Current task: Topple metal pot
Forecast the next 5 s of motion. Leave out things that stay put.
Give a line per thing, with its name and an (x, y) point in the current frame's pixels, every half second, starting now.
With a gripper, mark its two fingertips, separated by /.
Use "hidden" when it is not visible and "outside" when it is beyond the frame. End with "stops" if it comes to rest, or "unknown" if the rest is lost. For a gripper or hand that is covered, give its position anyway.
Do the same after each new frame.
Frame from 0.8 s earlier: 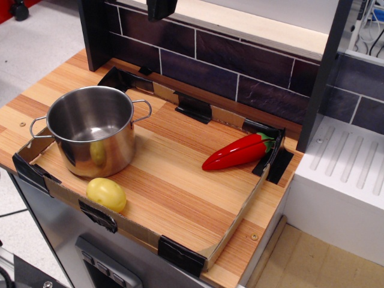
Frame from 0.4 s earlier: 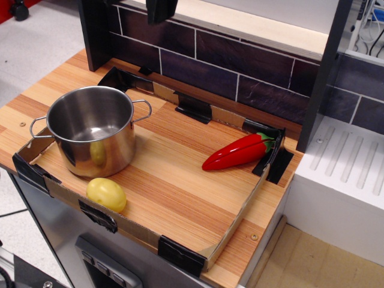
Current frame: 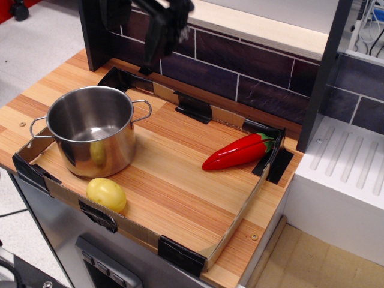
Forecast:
metal pot: (92, 131) (92, 131) (92, 131) (91, 130) (87, 127) (87, 119) (98, 99) (124, 94) (133, 104) (129, 106) (116, 102)
black robot gripper: (109, 29)/(149, 65) (101, 63)/(138, 100) (94, 96)/(127, 134) (91, 113)/(120, 148) (94, 118)/(109, 138) (100, 116)/(109, 127) (110, 80)/(117, 88) (133, 61)/(140, 66) (136, 68)/(143, 72) (132, 71)/(139, 76) (121, 71)/(127, 75)

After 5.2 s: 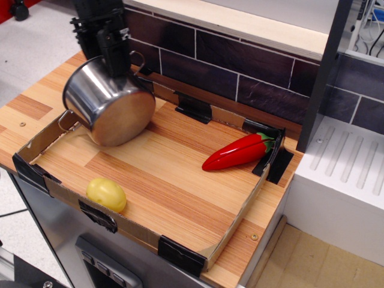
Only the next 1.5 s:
black robot gripper: (112, 71)/(119, 76) (75, 43)/(107, 62) outside outside

